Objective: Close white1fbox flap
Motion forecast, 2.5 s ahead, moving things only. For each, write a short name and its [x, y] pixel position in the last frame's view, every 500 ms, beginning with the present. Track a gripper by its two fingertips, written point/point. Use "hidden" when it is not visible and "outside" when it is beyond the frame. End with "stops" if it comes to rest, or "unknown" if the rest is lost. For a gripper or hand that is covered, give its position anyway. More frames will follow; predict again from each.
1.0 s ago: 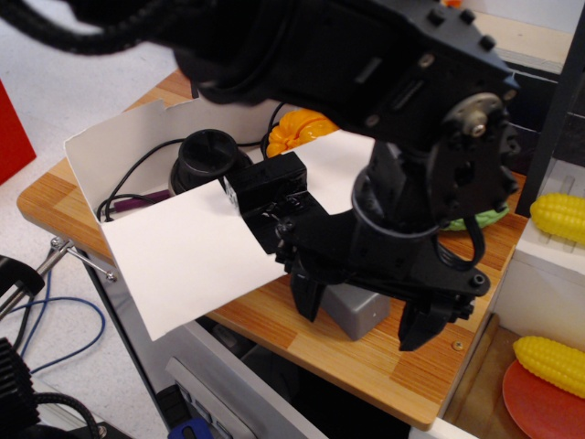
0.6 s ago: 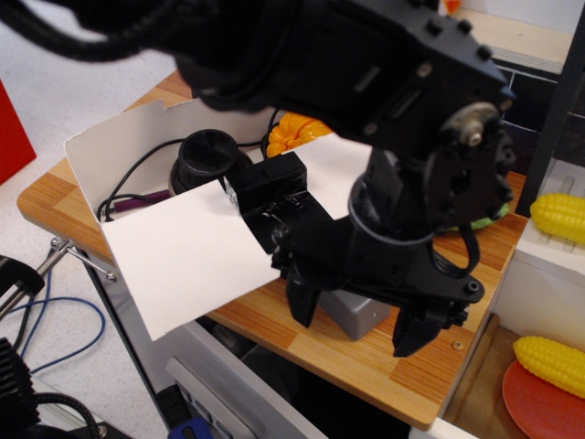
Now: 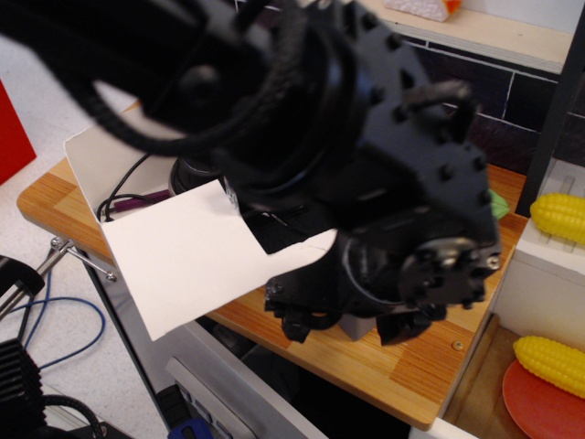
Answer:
white cardboard box flap: [256, 224] [250, 210] [235, 171] [220, 127] [208, 110] [208, 117]
black robot gripper: [296, 340]/[386, 344] [283, 302]/[368, 304] [236, 227]/[327, 244] [174, 155]/[257, 195] [104, 124]/[162, 180] [102, 140]/[141, 191]

